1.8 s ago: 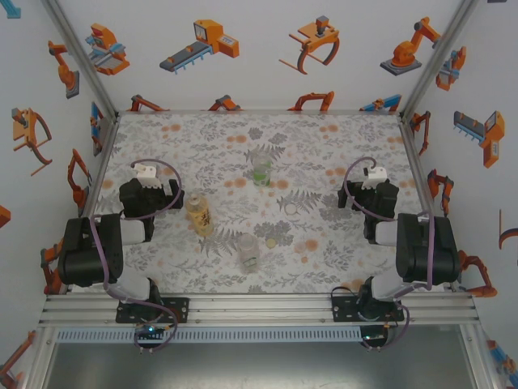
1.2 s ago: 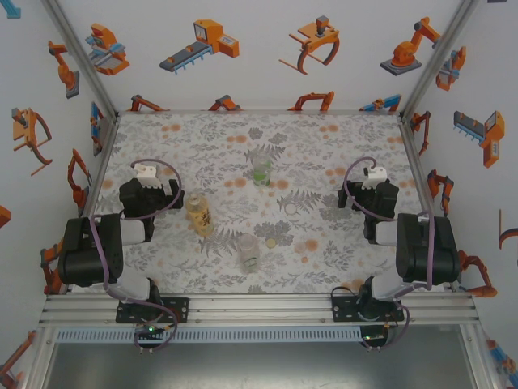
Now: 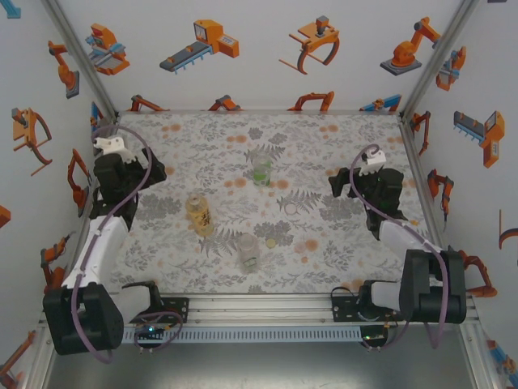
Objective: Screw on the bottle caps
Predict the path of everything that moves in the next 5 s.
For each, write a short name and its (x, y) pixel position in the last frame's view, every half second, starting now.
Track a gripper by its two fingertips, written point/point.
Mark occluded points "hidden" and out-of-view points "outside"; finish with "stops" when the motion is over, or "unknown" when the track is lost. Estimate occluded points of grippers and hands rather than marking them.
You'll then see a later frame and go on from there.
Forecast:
clear bottle with green label: (248, 252) (248, 252) (248, 252) (248, 252) (248, 251) (247, 250) (247, 250) (248, 249) (248, 249) (269, 228) (289, 207)
robot's left gripper: (130, 162)/(157, 154) (130, 167)/(158, 158) (127, 182)/(157, 176) (125, 182)/(155, 176) (125, 184)/(154, 177) (124, 184)/(154, 177) (124, 184)/(154, 177) (125, 184)/(154, 178) (126, 184)/(156, 178) (162, 164)/(187, 168) (223, 166)/(238, 191)
robot's right gripper: (334, 167)/(356, 163) (300, 176)/(317, 166) (284, 204)/(294, 185) (270, 246)/(273, 219) (254, 260)/(255, 233) (240, 253)/(240, 228) (235, 258)/(234, 232) (229, 255)/(232, 231) (232, 252)/(234, 235) (244, 228)/(251, 212) (274, 197)/(285, 182)

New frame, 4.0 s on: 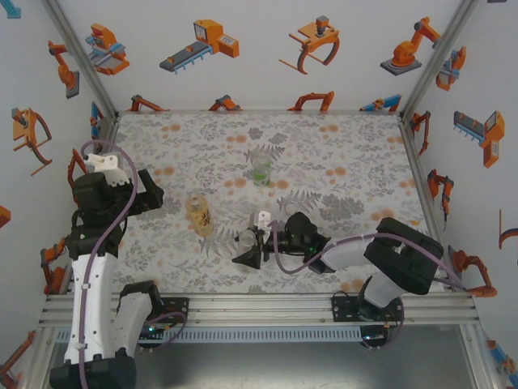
clear bottle with green label: (248, 249) (269, 228) (289, 207) (294, 203) (288, 210) (287, 211) (287, 209) (265, 193) (221, 157) (215, 159) (210, 159)
robot's left gripper: (126, 184)/(156, 178) (163, 164)/(188, 168) (224, 166)/(238, 191) (268, 193)/(271, 228) (288, 202)/(284, 240) (295, 203)/(291, 235) (296, 210)/(294, 232) (271, 190)/(274, 212) (222, 159)/(233, 176) (214, 164)/(224, 180) (209, 164)/(220, 180)
robot's right gripper: (232, 252)/(234, 235) (245, 228)/(251, 211) (274, 197)/(286, 182) (275, 209)/(281, 189) (276, 214)/(277, 190) (276, 214)/(277, 189) (276, 214)/(278, 190) (290, 208)/(303, 176) (290, 191)/(310, 180) (289, 212)/(308, 207) (285, 195)/(303, 194)

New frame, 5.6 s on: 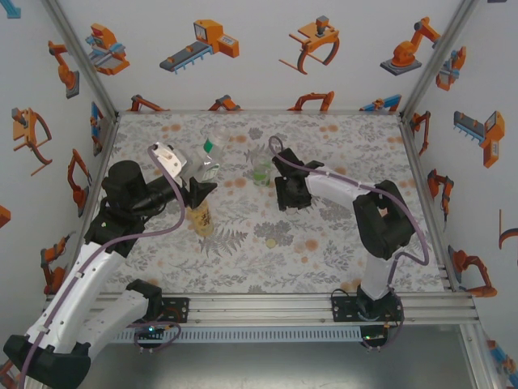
clear bottle with green label: (205, 156) (205, 156) (205, 156) (205, 156) (205, 156) (223, 171) (252, 203) (259, 220) (261, 230) (266, 239) (267, 240)
white bottle cap: (291, 208) (291, 208) (291, 208) (291, 208) (291, 208) hidden hidden (299, 217) (299, 223) (297, 234) (297, 236)
robot's left gripper: (204, 160)/(216, 176) (204, 160)/(216, 176) (204, 160)/(216, 175) (204, 160)/(216, 175) (204, 160)/(216, 175) (217, 171)/(227, 187) (251, 205)/(254, 225) (251, 224)/(254, 242) (254, 235)/(253, 254) (258, 239)/(256, 259) (260, 238)/(258, 258)
robot's right gripper: (282, 197)/(295, 196) (283, 199)/(295, 198) (282, 197)/(294, 196) (282, 197)/(294, 195) (281, 196)/(292, 194) (289, 199)/(300, 197) (300, 190)/(311, 187) (298, 203)/(305, 193) (296, 232)/(296, 215) (296, 240)/(295, 223) (296, 243)/(293, 226)

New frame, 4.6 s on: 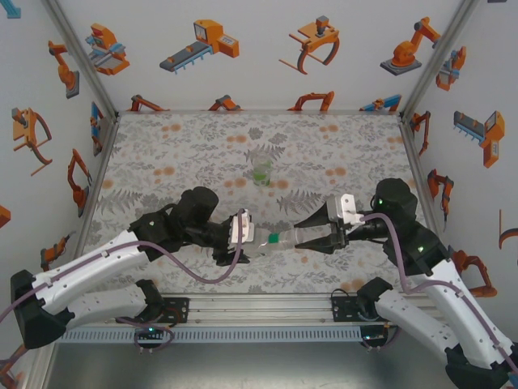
clear bottle with green label: (266, 241) (268, 240) (269, 239) (269, 240) (268, 239) (265, 230) (267, 216) (275, 217) (275, 233) stops
white bottle cap: (297, 236) (297, 236) (298, 236) (297, 237) (296, 235) (292, 223) (291, 205) hidden (303, 229) (302, 233) (302, 233)
robot's left gripper: (259, 238)/(257, 258) (260, 238)/(258, 258) (261, 237)/(259, 257) (261, 238)/(259, 258) (261, 240)/(259, 259) (259, 228)/(260, 247) (259, 215)/(263, 233) (270, 217)/(272, 236) (271, 231)/(270, 251) (269, 235)/(267, 254) (269, 235)/(267, 255)
robot's right gripper: (296, 241)/(294, 224) (296, 243)/(293, 226) (295, 241)/(293, 224) (295, 242)/(293, 225) (294, 242)/(292, 225) (291, 216)/(295, 205) (296, 190)/(302, 196) (300, 188)/(311, 195) (301, 218)/(310, 196) (302, 246)/(303, 218) (299, 241)/(299, 216)

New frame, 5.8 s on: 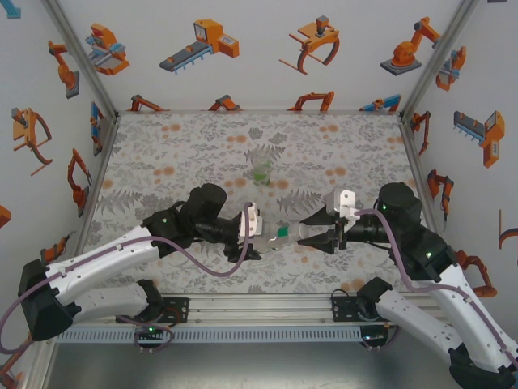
clear bottle with green label: (275, 234) (274, 224) (273, 213) (273, 211) (272, 226) (272, 234) (273, 237) (274, 237) (273, 232) (273, 221) (276, 210)
white bottle cap: (303, 232) (300, 218) (297, 205) (298, 203) (300, 221) (300, 230) (301, 234) (302, 234) (300, 225) (299, 213) hidden
robot's left gripper: (270, 235)/(268, 254) (269, 225)/(269, 244) (266, 210)/(270, 228) (266, 207)/(271, 225) (266, 225)/(267, 244) (265, 236)/(264, 256) (266, 237)/(265, 257) (268, 238)/(266, 258) (267, 231)/(268, 250) (265, 219)/(268, 238) (268, 209)/(273, 227)
robot's right gripper: (297, 234)/(298, 218) (296, 216)/(300, 204) (302, 188)/(308, 192) (306, 186)/(312, 192) (302, 213)/(310, 200) (300, 247)/(300, 222) (296, 242)/(296, 220) (297, 239)/(297, 223) (294, 223)/(298, 211) (301, 191)/(306, 191) (300, 181)/(311, 184)

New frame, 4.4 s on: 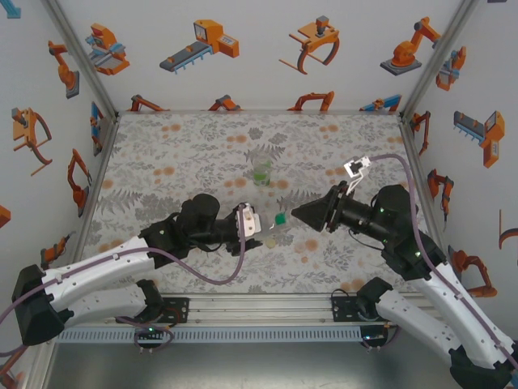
clear bottle with green label: (273, 223) (274, 211) (280, 205) (293, 202) (306, 199) (315, 190) (318, 170) (321, 154) stops
robot's left gripper: (265, 220)/(269, 239) (267, 210)/(272, 229) (274, 204)/(280, 222) (277, 203)/(283, 221) (270, 192)/(280, 216) (237, 182)/(254, 207) (182, 183)/(209, 198) (173, 188)/(200, 202) (172, 189)/(199, 203) stops
robot's right gripper: (300, 195)/(305, 192) (301, 183)/(312, 186) (296, 177)/(307, 180) (298, 176)/(305, 178) (307, 178)/(319, 177) (314, 159)/(326, 156) (318, 128)/(330, 127) (315, 126)/(327, 124) (313, 123)/(328, 120) (313, 112)/(329, 109) (314, 115)/(329, 111)

